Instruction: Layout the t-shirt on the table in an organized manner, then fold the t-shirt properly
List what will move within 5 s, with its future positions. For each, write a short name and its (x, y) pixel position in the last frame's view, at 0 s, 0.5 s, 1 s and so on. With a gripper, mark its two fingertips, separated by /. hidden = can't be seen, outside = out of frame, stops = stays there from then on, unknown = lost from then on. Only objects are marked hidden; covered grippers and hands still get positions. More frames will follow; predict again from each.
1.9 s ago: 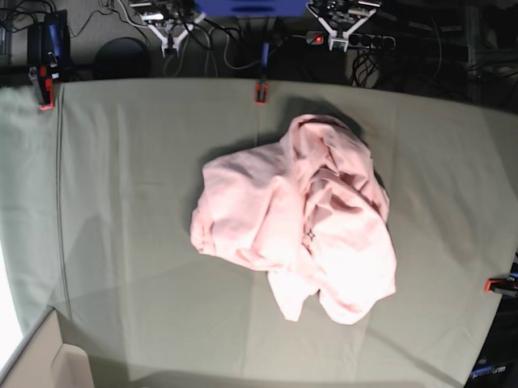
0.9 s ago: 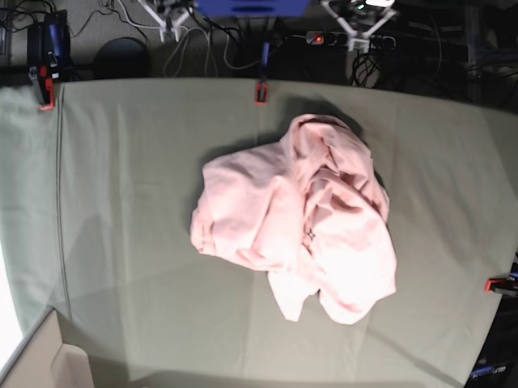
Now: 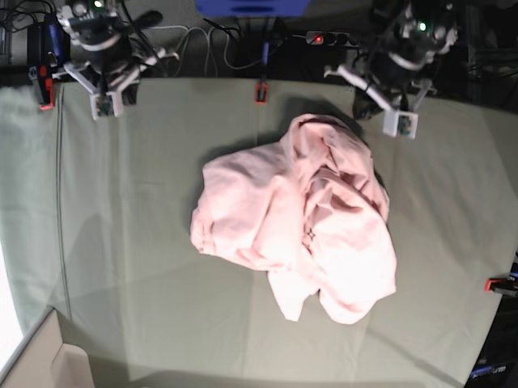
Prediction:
pink t-shirt: (301, 217) (301, 217) (301, 217) (302, 217) (308, 219) (324, 216) (342, 209) (342, 209) (342, 209) (331, 209) (311, 209)
robot's left gripper: (356, 114)/(356, 114) (392, 150)/(364, 153) (390, 202)/(363, 208) (380, 211)/(366, 216) (357, 231)/(357, 231) (490, 271)/(489, 272) (490, 147)/(490, 147) (493, 140)/(488, 157) (501, 145)/(493, 162) (500, 142)/(493, 159) (496, 160)/(489, 177)
robot's right gripper: (132, 97)/(131, 97) (157, 104)/(128, 107) (157, 103)/(128, 106) (156, 103)/(128, 106) (156, 98)/(128, 101) (156, 109)/(127, 111) (194, 141)/(163, 148) (281, 186)/(246, 199) (295, 221)/(263, 233) (276, 220)/(274, 221) (108, 254)/(106, 254)

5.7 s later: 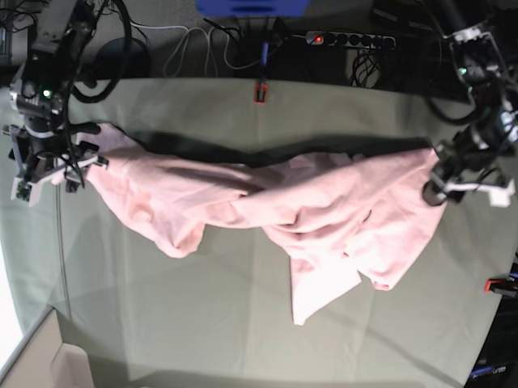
pink t-shirt: (283, 209) (283, 209) (283, 209) (280, 215) (267, 247) (258, 247) (249, 246) stops
robot's left gripper: (441, 183)/(428, 200) (352, 235)/(329, 248) (344, 242)/(320, 252) (334, 265)/(332, 266) outside outside (345, 286)/(321, 286) (368, 232)/(346, 225) (359, 237)/(359, 237) (367, 237)/(358, 235) (371, 237)/(348, 231)
robot's right gripper: (72, 184)/(44, 172) (82, 175)/(53, 165) (81, 164)/(52, 155) (81, 164)/(52, 154) (74, 166)/(45, 157) (82, 150)/(53, 141) (87, 156)/(58, 146) (96, 159)/(66, 150) stops

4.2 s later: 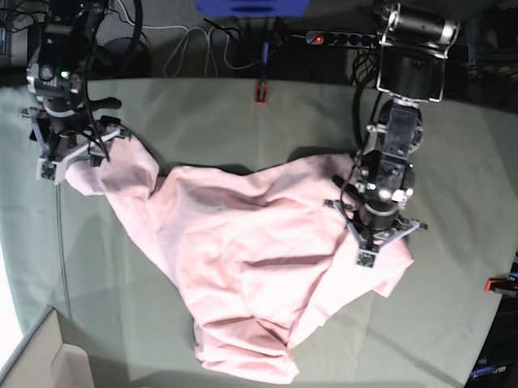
pink t-shirt: (247, 246) (247, 246) (247, 246) (248, 246) (244, 251) (241, 254) (241, 254) (251, 261) stops
robot's left gripper: (368, 237)/(366, 237) (369, 237)/(348, 231) (373, 238)/(350, 232) (361, 225)/(361, 225) (399, 302)/(398, 302) (401, 299)/(391, 298) (407, 299)/(387, 297) (402, 319)/(400, 318) outside (465, 305)/(423, 317) (432, 218)/(393, 225)
robot's right gripper: (96, 159)/(66, 151) (97, 159)/(67, 151) (96, 159)/(67, 151) (96, 160)/(66, 152) (96, 160)/(66, 152) (124, 165)/(92, 159) (126, 165)/(94, 160) (124, 164)/(93, 158) (123, 163)/(92, 157) (124, 165)/(92, 160) (120, 170)/(89, 164)

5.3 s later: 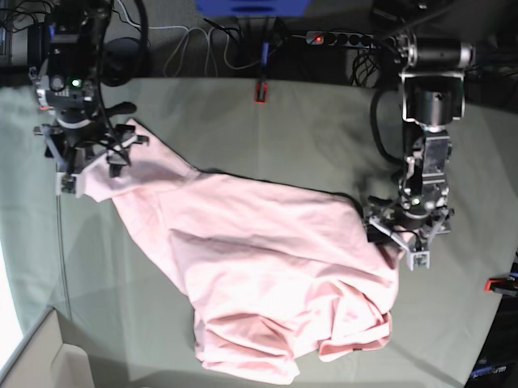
pink t-shirt: (253, 259) (258, 254) (268, 240) (277, 224) (282, 214) (283, 209) (283, 204) stops
robot's left gripper: (418, 232)/(380, 236) (398, 231)/(396, 232) (442, 207)/(440, 208) (478, 189)/(476, 190) (486, 161)/(484, 161) (486, 153)/(484, 154) (486, 152)/(484, 152) (480, 144)/(478, 144) (481, 142)/(479, 143) (488, 145)/(486, 146) (487, 145)/(485, 145)
robot's right gripper: (115, 170)/(83, 165) (119, 153)/(90, 149) (128, 156)/(115, 153) (95, 152)/(92, 152) (145, 72)/(142, 73) (99, 82)/(79, 84) (155, 163)/(131, 168) (157, 170)/(137, 173) (140, 160)/(140, 160) (139, 151)/(139, 151) (156, 164)/(135, 169)

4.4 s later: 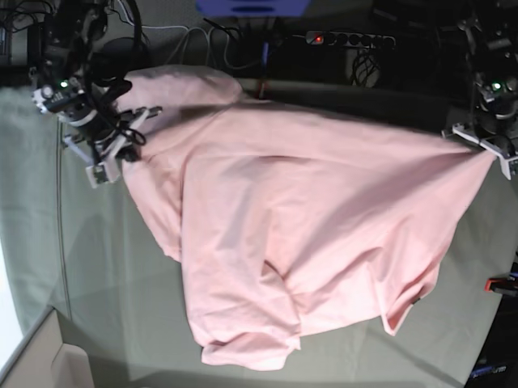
pink t-shirt: (282, 203) (282, 203) (282, 203) (272, 235) (258, 276) (249, 319) (254, 356) (169, 369) (196, 319) (240, 259) (241, 254)
robot's left gripper: (489, 144)/(488, 145) (487, 145)/(485, 145) (488, 150)/(486, 150) (489, 149)/(487, 150) (506, 231)/(504, 232) outside outside outside (440, 323)/(438, 323) (478, 210)/(476, 210) (469, 172)/(468, 173)
robot's right gripper: (135, 158)/(135, 158) (154, 160)/(136, 165) (161, 156)/(140, 161) (139, 152)/(137, 152) (76, 207)/(74, 207) (42, 344)/(40, 343) outside outside (79, 292)/(78, 293) (83, 186)/(81, 186) (85, 192)/(83, 193)

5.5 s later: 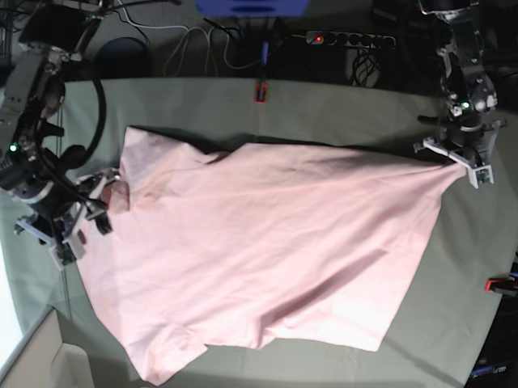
pink t-shirt: (245, 241) (245, 241) (245, 241) (244, 239) (240, 231) (236, 218) (238, 214) (240, 210) (245, 207) (248, 202) (248, 202)
robot's left gripper: (458, 160)/(456, 160) (458, 164)/(457, 164) (458, 164)/(456, 165) (458, 164)/(457, 164) (469, 179)/(467, 179) (461, 171)/(459, 172) (460, 157)/(458, 157) (481, 159)/(452, 166) (512, 196)/(480, 202) (388, 290)/(358, 292) (368, 286)/(367, 286)
robot's right gripper: (106, 227)/(85, 236) (102, 143)/(73, 149) (147, 141)/(121, 145) (158, 125)/(155, 126) (134, 76)/(131, 77) (125, 47)/(122, 48) (131, 48)/(103, 59) (125, 62)/(97, 72) (108, 77)/(80, 86) (103, 95)/(75, 104) (95, 101)/(67, 111)

